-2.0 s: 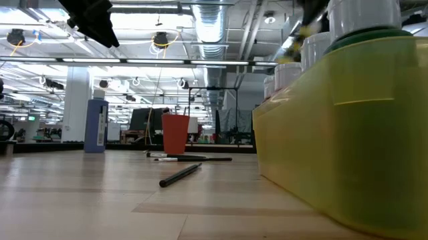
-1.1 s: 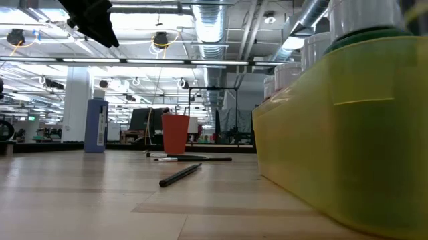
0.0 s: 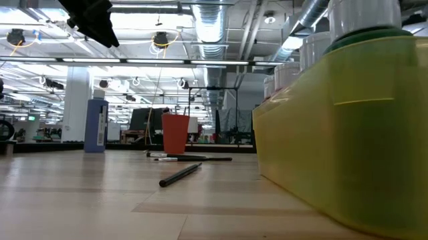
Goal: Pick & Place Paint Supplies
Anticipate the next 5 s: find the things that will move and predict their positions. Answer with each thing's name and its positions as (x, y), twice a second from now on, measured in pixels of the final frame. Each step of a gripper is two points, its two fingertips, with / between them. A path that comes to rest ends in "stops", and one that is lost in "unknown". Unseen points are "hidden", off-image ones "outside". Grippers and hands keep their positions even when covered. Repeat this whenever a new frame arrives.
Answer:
robot's right gripper: (351, 67)/(353, 75) (337, 64)/(341, 76) (321, 5)/(326, 26) (287, 58)/(301, 59) (301, 90)/(314, 88) (313, 119)/(324, 116) (310, 124)/(321, 122) (310, 114)/(321, 113) (315, 130)/(327, 128) (315, 130)/(322, 129) (316, 117)/(323, 117)

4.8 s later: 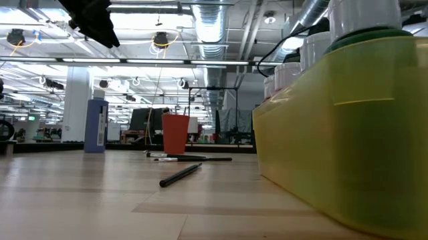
orange paint bottle: hidden hidden hidden hidden hidden (419, 24) (417, 73) (418, 90) (419, 100) (420, 102) (421, 103)
robot's left gripper: (112, 48)/(119, 46) (112, 48)/(119, 46) (112, 48)/(119, 46) (111, 48)/(119, 46) (111, 48)/(119, 46) (111, 48)/(119, 46) (111, 48)/(119, 46) (112, 48)/(119, 46) (92, 48)/(85, 31) outside outside
robot's right gripper: (316, 129)/(322, 129) (310, 84)/(317, 87) outside outside outside outside (420, 45)/(399, 61) (423, 71)/(396, 84) outside/(390, 81) (418, 60)/(380, 82) (376, 67)/(355, 83)

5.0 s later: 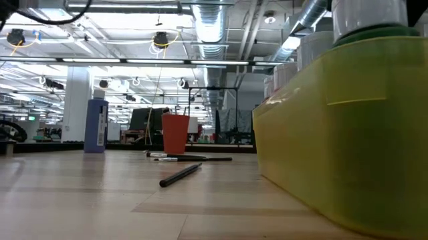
dark green paint bottle: hidden hidden hidden hidden hidden hidden (47, 36) (145, 20) (158, 24) (156, 24) (151, 24)
robot's right gripper: (376, 67)/(355, 83) (376, 67)/(355, 83) (375, 66)/(357, 82) (374, 66)/(356, 82) (358, 59)/(344, 75) (295, 2)/(294, 24) outside outside/(154, 2) outside/(159, 9) outside/(161, 11) outside/(159, 9)

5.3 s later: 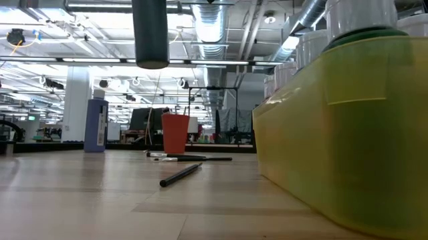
dark green paint bottle: (150, 23) (157, 24) (197, 15) (280, 14) (372, 10) (411, 11) (412, 15) (412, 17) (412, 19) hidden hidden
robot's right gripper: outside/(158, 8) outside/(162, 6) outside outside outside/(337, 15) (352, 31)/(355, 47) (350, 64)/(353, 76) (351, 64)/(353, 76) (355, 51)/(354, 70) (343, 31)/(341, 48) (328, 3)/(328, 25)

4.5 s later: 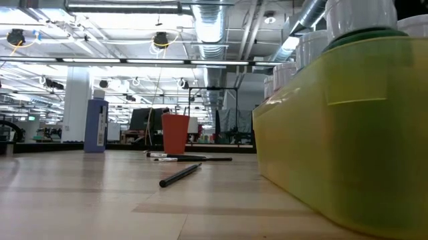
pink paint bottle: hidden hidden hidden hidden hidden hidden hidden (24, 33) (158, 15) (237, 5) hidden
robot's right gripper: (343, 31)/(341, 48) (328, 3)/(328, 25) outside/(307, 18) (295, 6)/(301, 24) (290, 7)/(297, 27) (288, 4)/(295, 25) (285, 7)/(293, 27) outside/(288, 7) outside outside outside

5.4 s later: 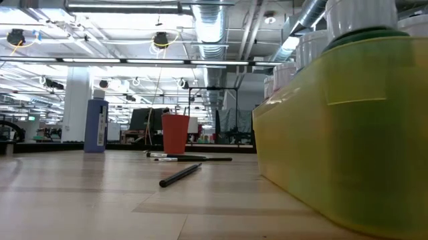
robot's left gripper: outside outside outside outside outside outside outside outside (140, 14)/(145, 11) (108, 75)/(118, 75) (106, 87)/(121, 89)
robot's right gripper: outside outside outside outside outside outside outside outside outside/(304, 3) (288, 3)/(299, 16) (287, 10)/(298, 21)

